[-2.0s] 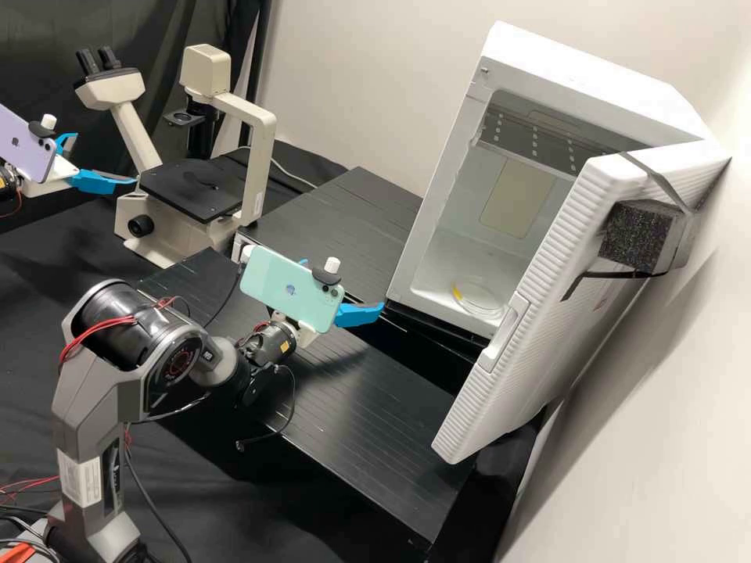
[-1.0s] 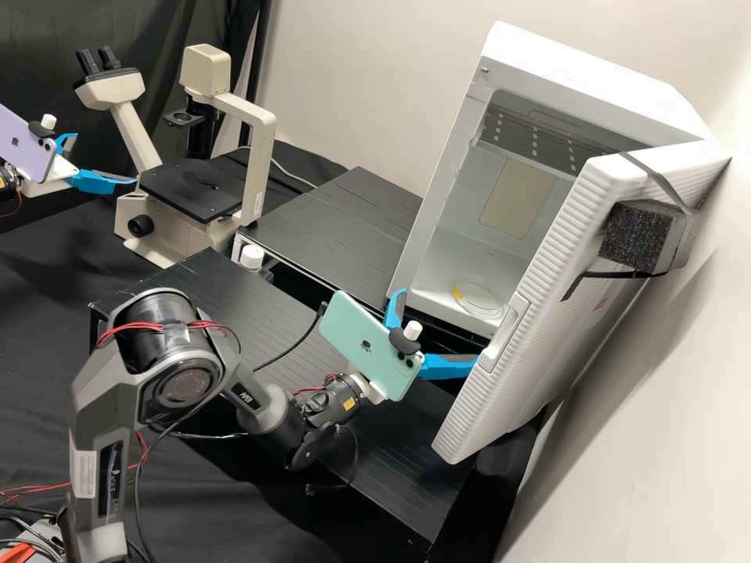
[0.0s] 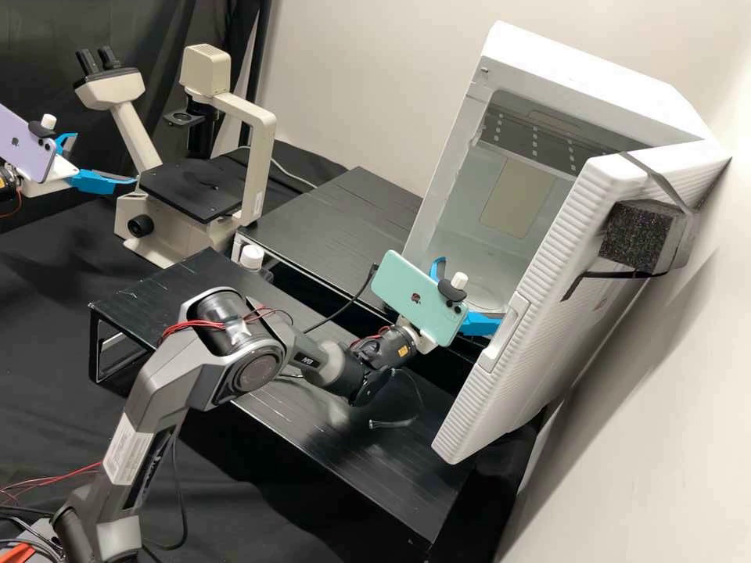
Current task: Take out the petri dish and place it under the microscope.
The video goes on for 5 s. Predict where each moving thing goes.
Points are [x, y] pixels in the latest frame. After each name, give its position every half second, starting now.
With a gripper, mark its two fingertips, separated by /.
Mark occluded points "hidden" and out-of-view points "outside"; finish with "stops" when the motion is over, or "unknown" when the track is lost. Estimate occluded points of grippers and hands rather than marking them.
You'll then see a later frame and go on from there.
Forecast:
clear petri dish: [479, 298] [479, 298] [479, 298] [479, 298] [476, 295] [472, 290] [469, 288] [466, 285] [462, 283] [458, 280] [453, 277]
robot's right gripper: [516, 320]/[443, 262] [517, 323]/[448, 264] [511, 319]/[442, 263] [512, 318]/[443, 265] [504, 315]/[434, 265] [500, 314]/[429, 265] [497, 311]/[425, 266] [493, 311]/[422, 266] [482, 302]/[433, 271] stops

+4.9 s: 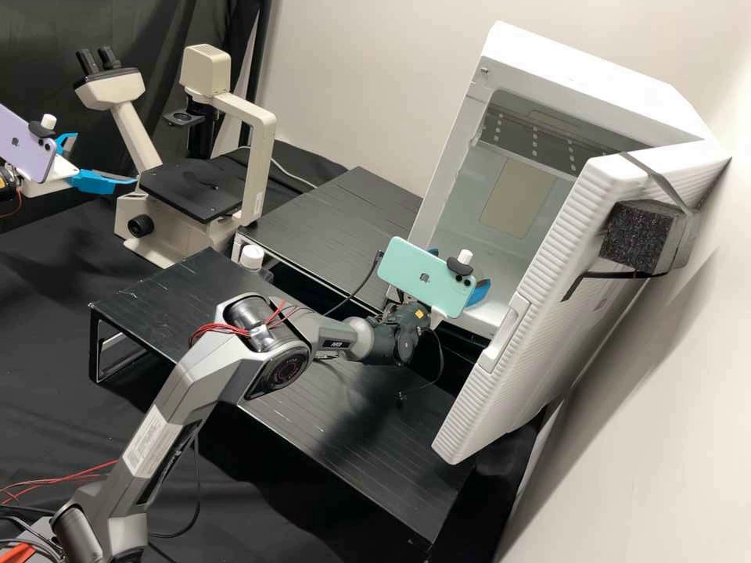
clear petri dish: [453, 277] [452, 279] [460, 294] [456, 304] [449, 312] [376, 280] [268, 226] hidden hidden hidden hidden
robot's right gripper: [478, 299]/[428, 270] [477, 302]/[427, 271] [491, 310]/[439, 276] [495, 317]/[443, 282] [493, 329]/[440, 291] [417, 296]/[355, 263] [301, 226]/[232, 213] [245, 185]/[175, 179] [222, 173]/[156, 167] [208, 169]/[146, 164] [217, 177]/[159, 170]

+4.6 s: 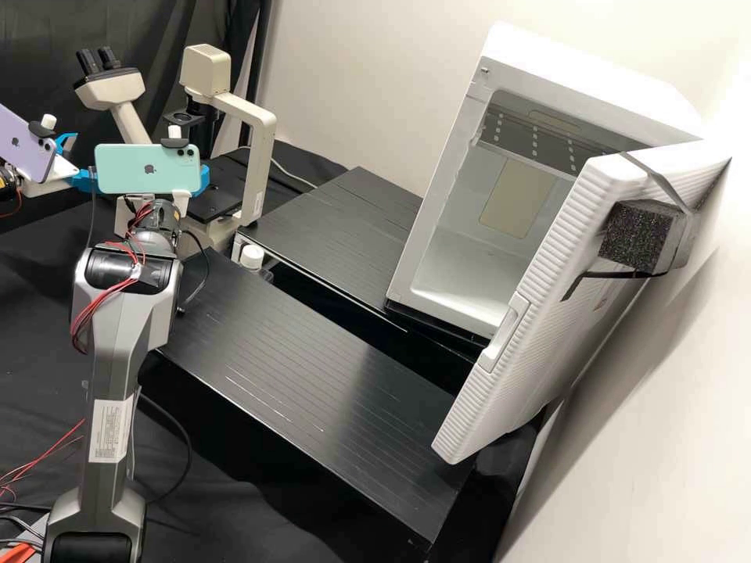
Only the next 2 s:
robot's right gripper: [206, 171]/[145, 167] [221, 176]/[164, 169] [223, 176]/[168, 167] [236, 188]/[157, 173] [237, 193]/[156, 178]

